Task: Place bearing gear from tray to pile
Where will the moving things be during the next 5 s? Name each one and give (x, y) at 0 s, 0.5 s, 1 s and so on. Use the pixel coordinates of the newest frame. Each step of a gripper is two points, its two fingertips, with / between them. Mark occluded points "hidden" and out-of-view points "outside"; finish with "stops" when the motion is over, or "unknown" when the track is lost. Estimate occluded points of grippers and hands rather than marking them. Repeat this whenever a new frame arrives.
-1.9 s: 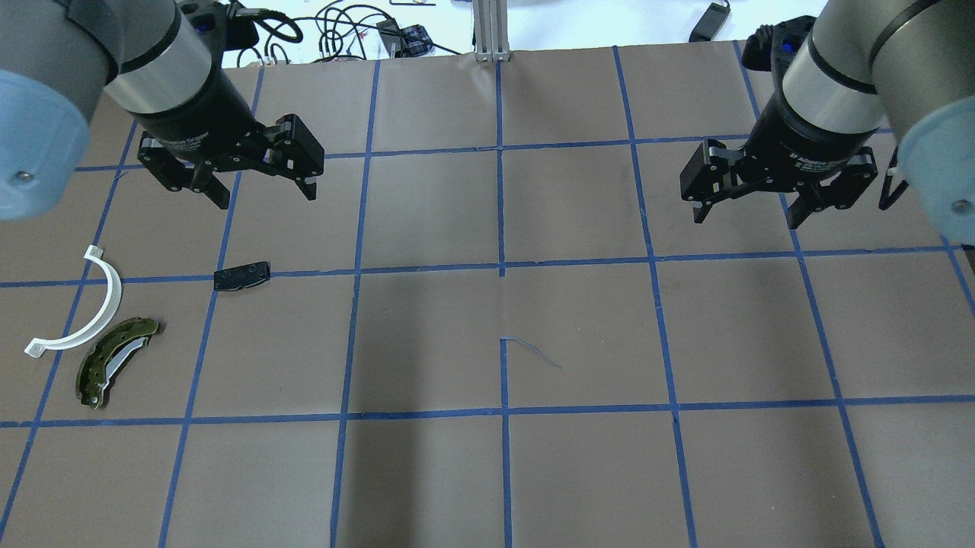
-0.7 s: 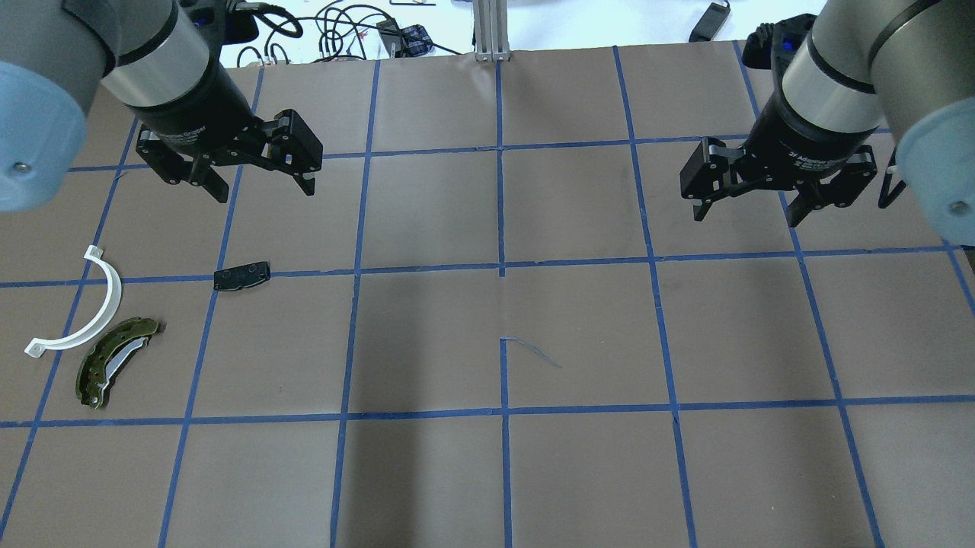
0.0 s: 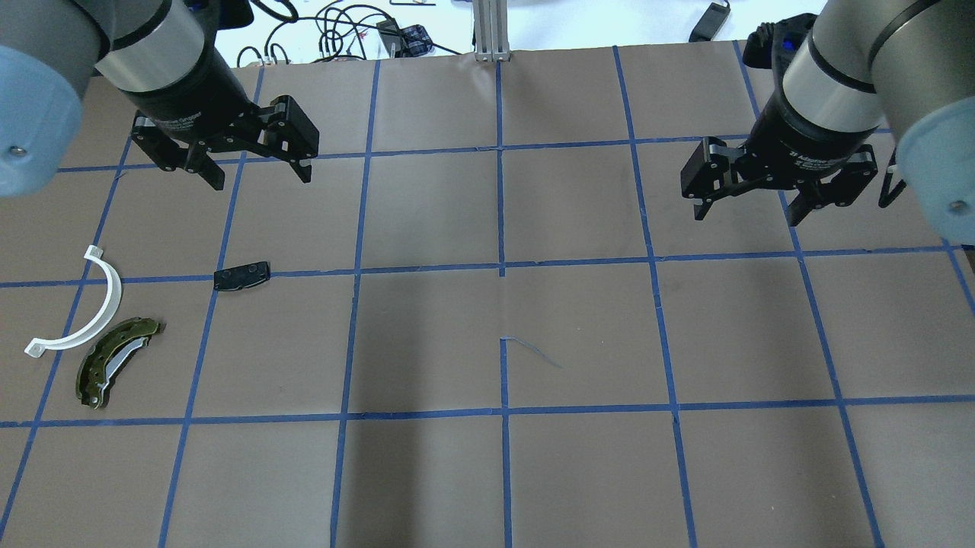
robot's right gripper: (701, 212)/(788, 218) (703, 214)/(790, 220) (770, 203)/(856, 209) (882, 209)/(962, 209) outside outside outside outside outside outside outside

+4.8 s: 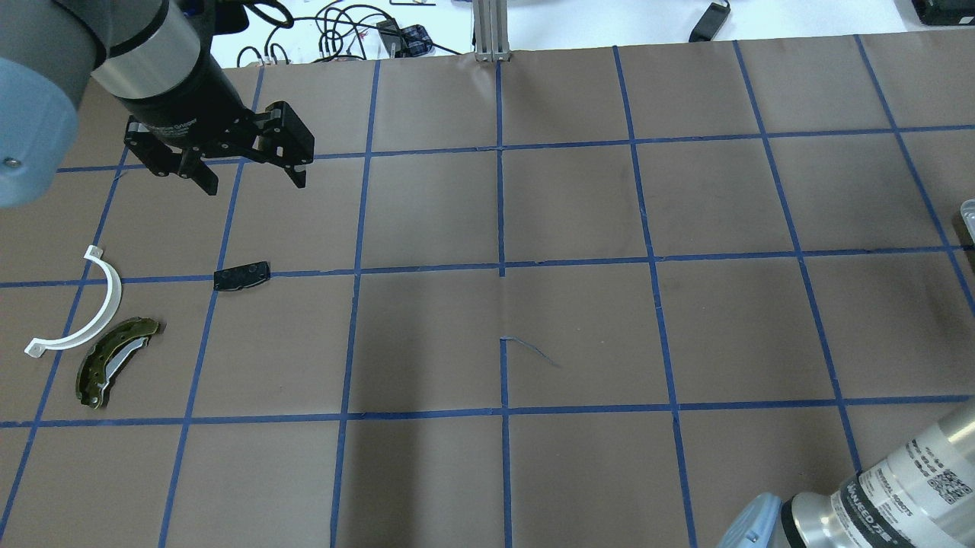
small black bearing gear: hidden hidden hidden hidden hidden hidden (908, 198) (799, 201) (635, 206) (548, 243) (483, 273)
robot's right gripper: outside outside outside outside outside outside (962, 197)/outside (799, 186)/(819, 190) (632, 198)/(650, 203) (530, 235)/(546, 239) (475, 267)/(489, 269)

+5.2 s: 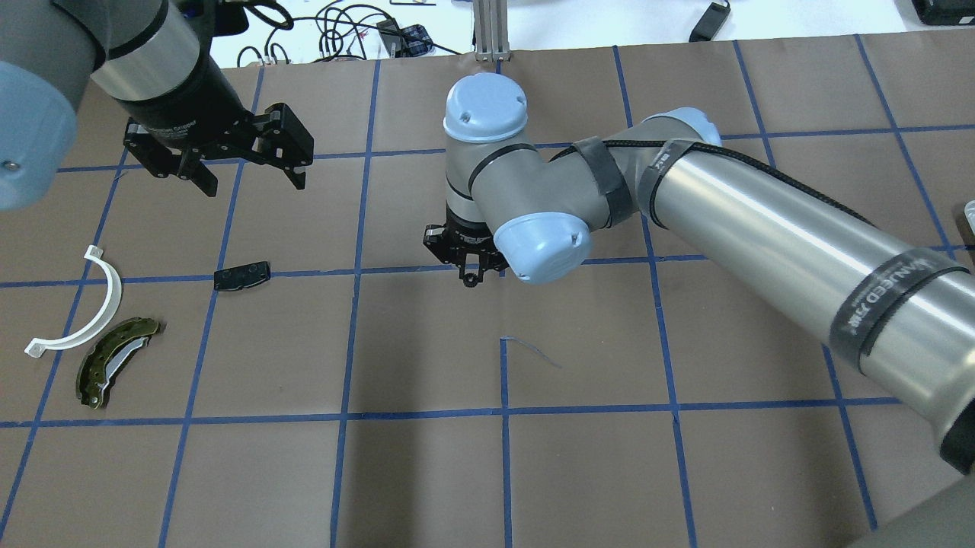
small black bearing gear: (471, 282) (459, 321) (459, 327) (463, 328) (465, 329) (465, 329) (465, 329) (465, 329) (465, 329) (463, 330) (461, 314)
robot's left gripper: (219, 189)/(299, 182) (219, 189)/(300, 182) (221, 198)/(300, 191) (242, 235)/(315, 227) (304, 279)/(368, 272) (398, 309)/(456, 298) (429, 329)/(483, 319) (435, 335)/(488, 326) (440, 335)/(487, 328) (456, 332)/(473, 329) (438, 299)/(452, 296)
robot's right gripper: (459, 283)/(474, 285) (455, 317)/(469, 319) (444, 312)/(480, 316) (485, 264)/(545, 264) (661, 235)/(725, 220) (858, 230)/(920, 214) outside outside outside outside outside

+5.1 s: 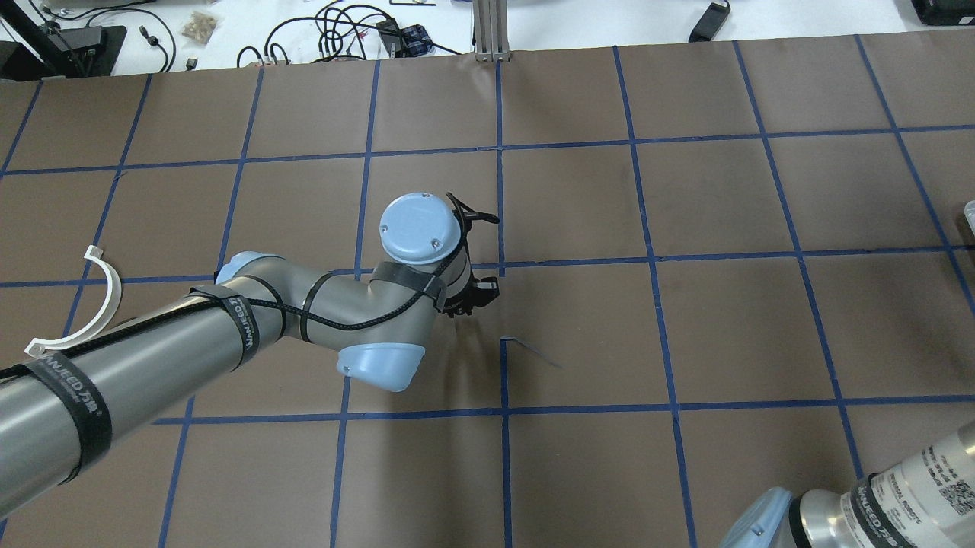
small black bearing gear: (460, 311) (337, 289) (254, 302) (221, 313) (218, 321) stops
small black bearing gear: hidden hidden hidden hidden hidden hidden (941, 215) (840, 204) (709, 211) (597, 238) (488, 268)
robot's left gripper: (424, 292)/(438, 289) (330, 285)/(344, 284) (246, 302)/(260, 303) (207, 312)/(220, 314) (205, 319)/(218, 321) (188, 310)/(233, 315) (206, 287)/(259, 292) (219, 259)/(280, 260) (215, 235)/(289, 236) (230, 204)/(308, 207) (234, 198)/(314, 200)
robot's right gripper: outside outside outside outside outside outside (962, 223)/outside (791, 201)/(809, 205) (633, 210)/(650, 215) (531, 239)/(547, 244) (465, 289)/(480, 293)

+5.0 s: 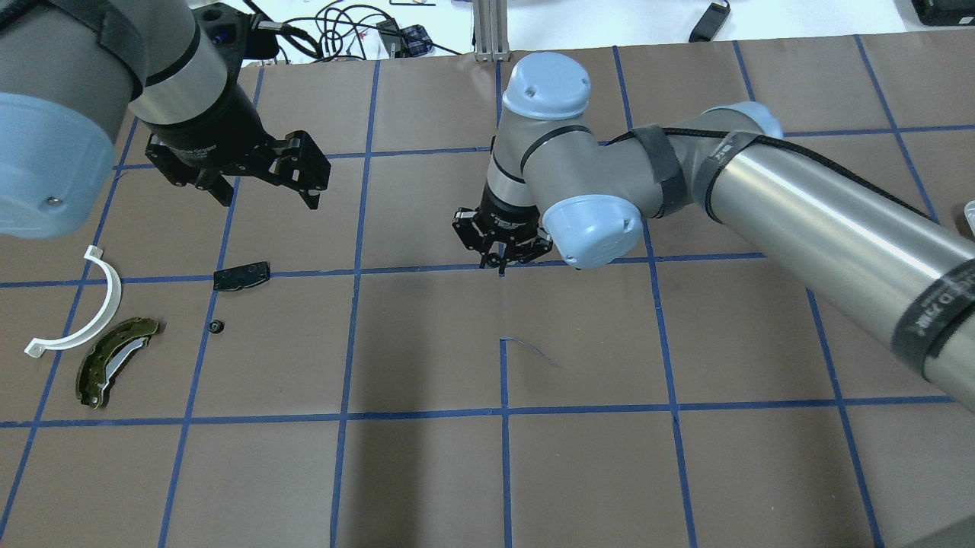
small black bearing gear: (494, 262) (455, 308) (456, 312) (457, 312) (457, 312) (457, 312) (457, 312) (457, 312) (457, 312) (457, 312) (454, 304)
robot's left gripper: (235, 199)/(314, 200) (234, 198)/(314, 199) (234, 198)/(314, 199) (236, 203)/(315, 204) (258, 218)/(333, 217) (350, 266)/(415, 263) (406, 312)/(463, 309) (420, 314)/(474, 312) (429, 313)/(479, 312) (446, 314)/(467, 314) (447, 298)/(461, 298)
robot's right gripper: (469, 285)/(483, 289) (447, 311)/(461, 316) (450, 313)/(465, 317) (454, 291)/(502, 304) (524, 244)/(582, 258) (643, 219)/(711, 226) (680, 217)/(758, 223) (697, 232)/(779, 233) (703, 222)/(787, 222) stops

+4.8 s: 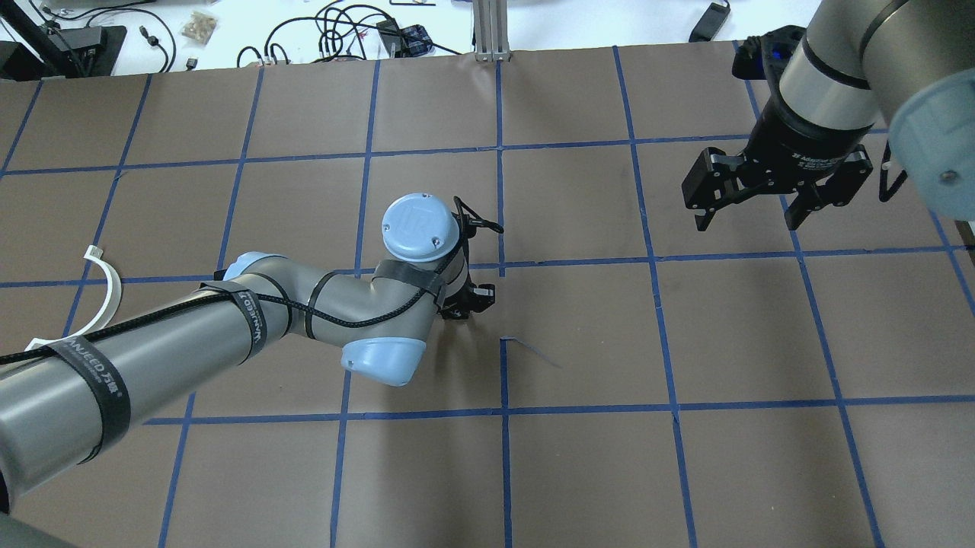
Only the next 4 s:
small black bearing gear: (457, 312) (435, 289) (337, 275) (218, 286) (174, 302) (187, 318) (193, 326) stops
robot's left gripper: (448, 306)/(464, 306) (439, 287)/(454, 287) (330, 273)/(344, 272) (209, 284)/(223, 284) (172, 302)/(186, 302) (158, 305)/(203, 306) (176, 259)/(237, 257) (232, 196)/(305, 196) (228, 172)/(309, 171)
robot's right gripper: (703, 224)/(787, 224) (704, 224)/(789, 224) (705, 224)/(790, 223) (706, 225)/(791, 224) (710, 224)/(795, 223) (724, 225)/(812, 221) (713, 229)/(800, 226) (702, 238)/(787, 238) (706, 239)/(791, 238)

